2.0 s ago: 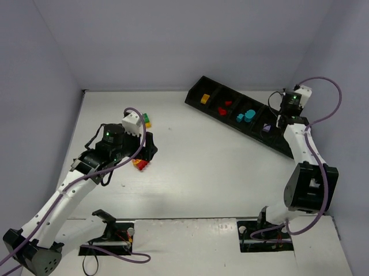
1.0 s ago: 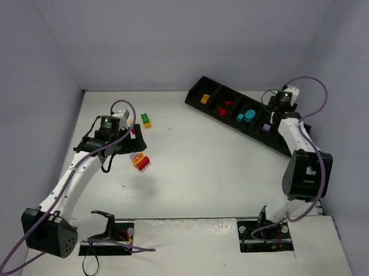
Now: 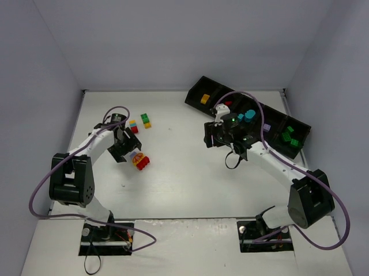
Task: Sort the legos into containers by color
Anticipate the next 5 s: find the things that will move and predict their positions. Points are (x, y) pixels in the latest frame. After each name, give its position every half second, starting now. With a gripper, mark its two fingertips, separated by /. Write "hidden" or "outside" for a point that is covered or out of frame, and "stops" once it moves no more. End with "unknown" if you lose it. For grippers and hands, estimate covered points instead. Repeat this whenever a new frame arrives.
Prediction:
long red brick: (143, 163) (143, 163) (143, 163) (143, 163) (145, 155) (144, 145) (143, 142) (145, 135) (147, 134) (147, 134) (159, 151)
rounded orange printed brick: (138, 159) (138, 159) (138, 159) (138, 159) (140, 151) (138, 142) (139, 137) (141, 131) (143, 130) stops
small lavender brick: (134, 155) (134, 155) hidden hidden hidden hidden hidden (138, 121) (140, 120) stops
robot's left gripper: (127, 160)/(139, 151) (129, 162)/(141, 149) (134, 165)/(146, 152) (135, 165)/(144, 156) (138, 157)/(145, 146) (136, 146)/(143, 135) (137, 138)/(144, 129) (139, 132)/(146, 125) (142, 129)/(148, 123) (143, 131)/(151, 124) (141, 135)/(149, 128)
robot's right gripper: (205, 140)/(216, 137) (199, 144)/(210, 139) (199, 147)/(210, 142) (198, 152)/(209, 146) (173, 157)/(186, 144) (149, 147)/(160, 136) (140, 141)/(151, 133) (145, 138)/(156, 132) (146, 138)/(155, 132) (147, 136)/(152, 133) (157, 152)/(162, 149)

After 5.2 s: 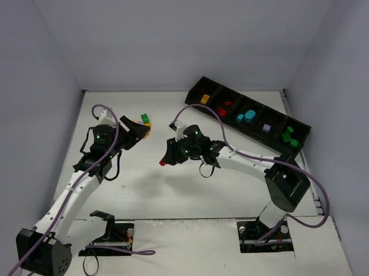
long red brick: (165, 160) (202, 118) hidden hidden hidden (226, 108) (227, 108) (227, 108) (227, 108) (227, 108) hidden
rounded orange printed brick: (145, 132) (147, 137) (148, 146) (152, 151) (154, 151) stops
small lavender brick: (140, 124) (143, 131) (145, 140) (150, 144) (152, 145) (153, 145) hidden hidden hidden hidden (193, 114)
robot's left gripper: (140, 134)/(148, 128) (140, 141)/(150, 139) (140, 145)/(151, 150) (146, 147)/(155, 155) (150, 146)/(158, 157) (149, 144)/(157, 155) (150, 144)/(158, 156) (150, 144)/(158, 155) (151, 145)/(158, 156) stops
robot's right gripper: (164, 160)/(169, 157) (213, 102)/(219, 101) (217, 103)/(223, 102) (214, 100)/(227, 99) (165, 130)/(174, 125) (152, 143)/(161, 139) (151, 145)/(157, 142) (152, 151)/(158, 147) (153, 148)/(161, 144) (154, 146)/(159, 143) (170, 130)/(175, 128)

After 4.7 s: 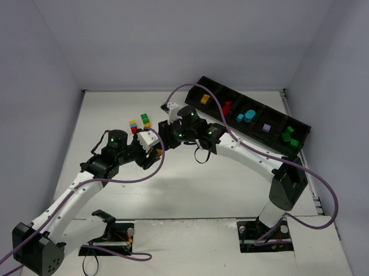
rounded orange printed brick: (157, 152) (156, 153) (155, 154) (157, 154) (158, 154) (161, 151) (163, 151) (166, 147) (171, 139) (182, 123) (192, 107)
small lavender brick: hidden (193, 114) hidden (258, 129) hidden (256, 129) (256, 129) (256, 129) (256, 129) hidden hidden
robot's left gripper: (151, 145)/(159, 156) (152, 148)/(160, 159) (151, 150)/(160, 160) (152, 149)/(160, 160) (152, 149)/(160, 160) (156, 145)/(163, 157) (157, 145)/(165, 157) (158, 146)/(165, 157) (148, 143)/(163, 154) (134, 157)/(154, 157) (126, 163)/(146, 159)
robot's right gripper: (154, 145)/(159, 143) (192, 113)/(197, 112) (256, 113)/(262, 114) (258, 121)/(273, 126) (211, 108)/(225, 107) (166, 141)/(177, 136) (156, 149)/(167, 145) (155, 153)/(160, 151) (175, 120)/(180, 118) (195, 91)/(201, 89) (193, 88)/(202, 85)

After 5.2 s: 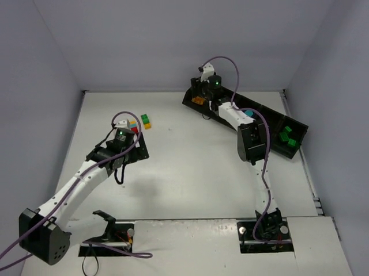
small yellow brick: (132, 122) (132, 122) hidden hidden hidden (158, 131) (164, 141) hidden hidden (173, 133) (191, 101)
small turquoise brick: (133, 125) (133, 125) hidden hidden hidden (154, 135) (159, 146) (159, 148) (160, 150) stops
robot's left gripper: (126, 157)/(145, 152) (124, 131)/(138, 124) (128, 132)/(140, 127) (131, 131)/(136, 130) (137, 122)/(142, 123) (152, 137)/(156, 142) (157, 145)/(160, 151) (157, 146)/(160, 152) (158, 147)/(161, 153) (158, 151)/(161, 157) (157, 151)/(161, 156)
robot's right gripper: (192, 88)/(205, 84) (202, 92)/(217, 87) (210, 105)/(225, 100) (216, 118)/(231, 113) (204, 123)/(215, 119) (175, 135)/(183, 131) (165, 141)/(173, 138) (162, 145)/(169, 142) (163, 145)/(167, 144) (173, 136)/(176, 135) (194, 94)/(199, 92)

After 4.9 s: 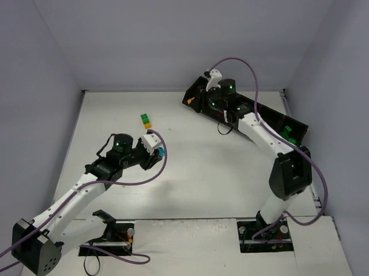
small yellow brick: (191, 101) hidden hidden hidden (200, 90) stops
small turquoise brick: (161, 152) (160, 152) (160, 153) (160, 152) (160, 151) (161, 148) (161, 147) (172, 137) (183, 126) hidden (240, 112)
robot's right gripper: (190, 105)/(196, 103) (200, 96)/(205, 94) (195, 95)/(206, 90) (186, 99)/(196, 95) (165, 141)/(171, 138) (161, 148)/(167, 145) (160, 150)/(165, 147) (163, 148)/(166, 147) (210, 110)/(215, 110) (239, 106)/(245, 107) (232, 106)/(244, 108)

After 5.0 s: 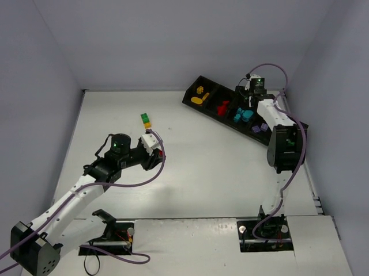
small red brick: (161, 154) (162, 152) (163, 151) (163, 152) (167, 148) (179, 132) (187, 121) hidden (221, 100) hidden (221, 100)
robot's left gripper: (161, 152)/(164, 157) (162, 150)/(165, 155) (162, 148)/(165, 153) (161, 150)/(164, 155) (160, 152)/(163, 157) (155, 142)/(165, 156) (147, 139)/(162, 147) (139, 138)/(156, 138) (142, 129)/(157, 126) (138, 123)/(150, 120) (141, 120)/(149, 118)
robot's right gripper: (233, 106)/(245, 108) (181, 127)/(189, 125) (161, 149)/(167, 147) (157, 152)/(163, 150) (158, 155)/(161, 154) (161, 153)/(165, 152) (194, 105)/(199, 103) (214, 100)/(220, 99) (214, 99)/(226, 97) (215, 99)/(229, 97) (218, 117)/(232, 114)

